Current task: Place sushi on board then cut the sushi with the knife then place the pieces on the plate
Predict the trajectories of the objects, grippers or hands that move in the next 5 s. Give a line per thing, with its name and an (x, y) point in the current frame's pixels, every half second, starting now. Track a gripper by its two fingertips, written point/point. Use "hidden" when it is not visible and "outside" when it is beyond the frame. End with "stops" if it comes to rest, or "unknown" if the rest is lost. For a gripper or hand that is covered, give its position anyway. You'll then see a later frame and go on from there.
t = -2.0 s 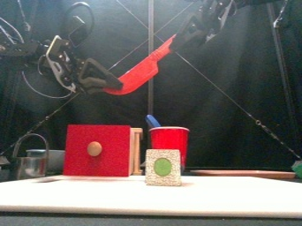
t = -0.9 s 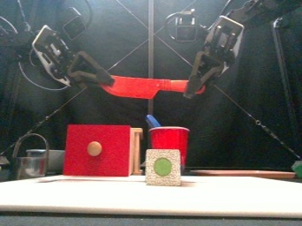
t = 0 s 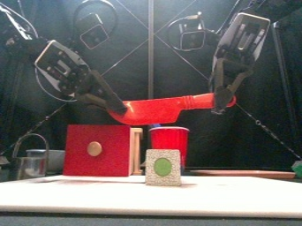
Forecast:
red plastic knife: (167, 108) (163, 122) (162, 129) (164, 126) (171, 124) (183, 128) (187, 137) (187, 146) (186, 160) (186, 136) (187, 127)
left gripper: (124, 112)/(123, 108) (123, 133)/(123, 129) (124, 141)/(124, 137) (127, 139)/(127, 135) (130, 133)/(130, 129) (135, 129)/(135, 124) (139, 141)/(138, 136) (138, 150)/(137, 145) (137, 163)/(137, 159) (138, 137)/(138, 132) (136, 126)/(137, 121)
right gripper: (218, 112)/(215, 108) (211, 117)/(209, 113) (204, 122)/(202, 118) (205, 120)/(203, 116) (218, 123)/(215, 118) (236, 139)/(233, 134) (242, 145)/(238, 140) (241, 153)/(237, 149) (241, 169)/(237, 164) (242, 147)/(239, 143) (247, 139)/(243, 134)

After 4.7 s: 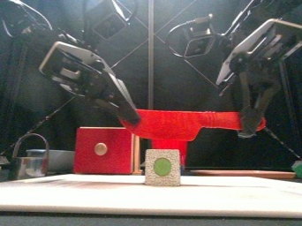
red plastic knife: (188, 123) (187, 129) (186, 135) (186, 131) (186, 128) (185, 124) (185, 129) (184, 131) (183, 140) (182, 149) (181, 144)
left gripper: (137, 122)/(137, 117) (136, 129)/(136, 124) (134, 137)/(135, 132) (134, 133)/(135, 128) (134, 128)/(135, 123) (134, 124)/(135, 119) (131, 131)/(132, 125) (129, 133)/(130, 128) (123, 145)/(124, 139) (117, 157)/(119, 151) (120, 147)/(122, 141)
right gripper: (247, 136)/(243, 131) (247, 141)/(243, 136) (246, 146)/(243, 141) (246, 142)/(242, 137) (246, 138)/(242, 134) (246, 134)/(242, 130) (252, 138)/(247, 134) (251, 142)/(247, 138) (255, 150)/(251, 145) (260, 157)/(254, 151) (256, 150)/(251, 144)

